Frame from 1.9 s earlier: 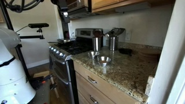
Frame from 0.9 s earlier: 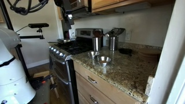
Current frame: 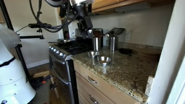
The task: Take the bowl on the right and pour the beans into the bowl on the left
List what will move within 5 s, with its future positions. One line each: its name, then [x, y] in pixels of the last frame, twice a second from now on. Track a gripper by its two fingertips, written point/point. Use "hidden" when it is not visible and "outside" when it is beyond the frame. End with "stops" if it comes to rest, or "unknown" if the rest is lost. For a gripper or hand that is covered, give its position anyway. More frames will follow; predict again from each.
gripper: [91, 37]/[85, 38] [98, 44]/[91, 42] [99, 49]/[93, 46] [99, 51]/[93, 47] [99, 54]/[93, 50] [100, 57]/[95, 52] [104, 62]/[98, 56] [110, 67]/[104, 61] [113, 67]/[107, 61] [112, 69]/[106, 63] [110, 68]/[107, 65]

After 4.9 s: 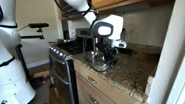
steel bowl: [104, 61] [105, 62] [105, 59] [105, 57] [105, 55] [101, 54] [100, 53] [99, 51] [97, 51] [95, 50] [95, 48]
gripper: [111, 68]/[107, 65] [109, 66]/[108, 65] [109, 65]/[109, 64] [110, 59]/[110, 59] [110, 57]/[109, 56] [107, 55]/[107, 54] [107, 53]/[106, 53] [106, 49]/[105, 49] [104, 48]/[103, 49] [103, 46]/[103, 47] [103, 44]/[102, 45]

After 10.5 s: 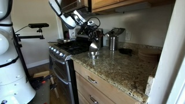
steel bowl: [94, 47] [94, 47] [95, 47] [95, 47] [95, 47] [95, 46] [96, 46] [97, 46] stops
gripper: [99, 42]/[98, 43] [97, 42]/[96, 42] [97, 41]/[96, 42] [99, 42]/[98, 42] [99, 42]/[99, 43] [99, 41]/[98, 42] [99, 40]/[98, 41] [100, 41]/[100, 42] stops

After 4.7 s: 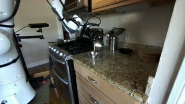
steel bowl: [99, 45] [97, 47] [96, 48] [95, 48] [94, 49] [95, 49] [106, 41] [116, 35] [111, 37] [108, 40] [106, 42]
gripper: [102, 40]/[101, 41] [101, 41]/[100, 42] [99, 43]/[98, 44] [98, 44]/[98, 44] [97, 45]/[96, 46] [95, 47]/[95, 47] [105, 40]/[105, 41] [120, 29]/[120, 30] [116, 34]/[116, 34] [112, 38]/[112, 38] [111, 41]/[111, 41]

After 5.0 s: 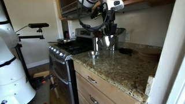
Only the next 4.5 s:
steel bowl: [106, 42] [107, 45] [109, 49] [110, 53] [110, 56] [109, 58] [109, 59] [108, 60] [108, 62] [108, 62]
gripper: [111, 41]/[111, 41] [112, 44]/[112, 44] [113, 48]/[113, 48] [114, 53]/[114, 53] [114, 57]/[113, 57] [112, 59]/[112, 59] [112, 60]/[111, 60] [112, 61]/[110, 60] [113, 61]/[109, 58] [113, 60]/[108, 57]

